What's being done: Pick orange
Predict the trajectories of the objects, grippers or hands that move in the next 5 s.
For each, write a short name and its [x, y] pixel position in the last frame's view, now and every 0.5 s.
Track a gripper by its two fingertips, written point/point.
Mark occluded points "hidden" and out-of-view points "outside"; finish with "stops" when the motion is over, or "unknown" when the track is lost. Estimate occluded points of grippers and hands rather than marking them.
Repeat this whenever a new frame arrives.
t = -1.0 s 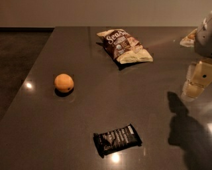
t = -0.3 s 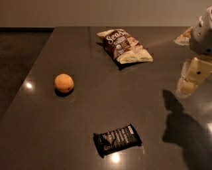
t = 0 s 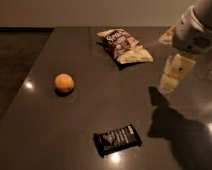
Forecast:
orange: [64, 83] [64, 83] [64, 83] [64, 83] [64, 83] [64, 83] [64, 83] [64, 83] [64, 83] [65, 80] [66, 78]
robot gripper: [162, 92]/[159, 41] [138, 91]/[136, 44] [115, 94]/[116, 50] [100, 97]/[101, 56] [85, 100]/[87, 62] [76, 102]/[79, 66] [71, 102]/[73, 68] [68, 101]/[69, 70] [65, 98]/[67, 71] [66, 93]/[67, 70] [66, 89]/[67, 69]

